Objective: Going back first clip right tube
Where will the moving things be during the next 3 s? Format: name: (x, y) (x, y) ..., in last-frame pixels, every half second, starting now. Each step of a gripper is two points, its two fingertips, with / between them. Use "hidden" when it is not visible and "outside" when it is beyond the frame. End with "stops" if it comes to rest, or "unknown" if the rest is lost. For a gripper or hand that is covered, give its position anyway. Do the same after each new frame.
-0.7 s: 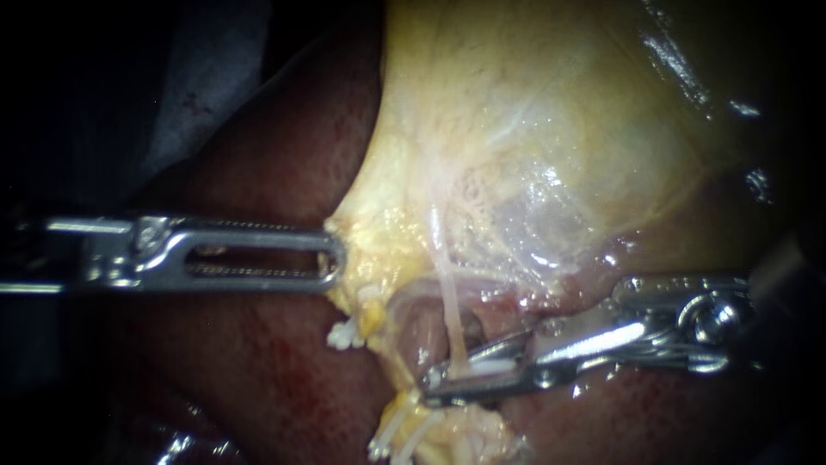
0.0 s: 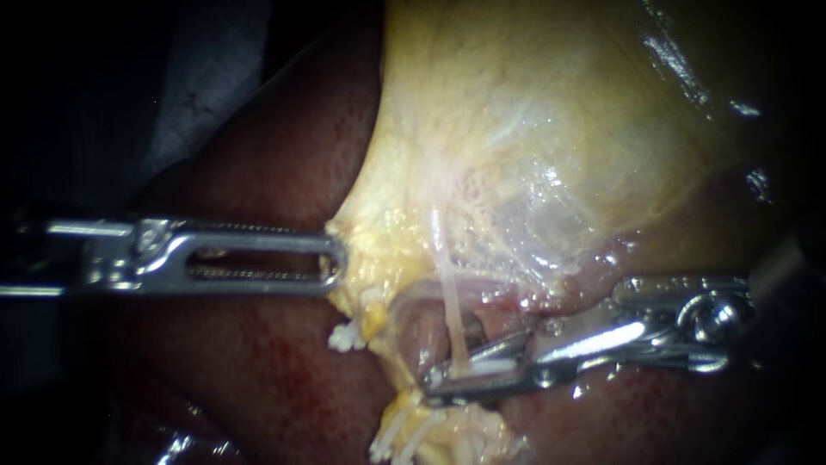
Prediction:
white surgical clip: (470, 372) (471, 373) (472, 373) (474, 374) (476, 376) (483, 377) (492, 380)
yellow gallbladder: (542, 139) (542, 139) (542, 139) (543, 141) (546, 143) (553, 146) (565, 147)
left gripper: (346, 265)/(338, 253) (346, 265)/(338, 254) (346, 266)/(338, 254) (348, 269)/(340, 257) (354, 276)/(346, 263) (382, 288)/(375, 276) (430, 302)/(422, 289)
right gripper: (425, 398)/(427, 377) (446, 395)/(447, 354) (468, 392)/(466, 330) (521, 352)/(513, 275) (569, 307)/(554, 219) (576, 306)/(561, 217) (576, 306)/(561, 217)

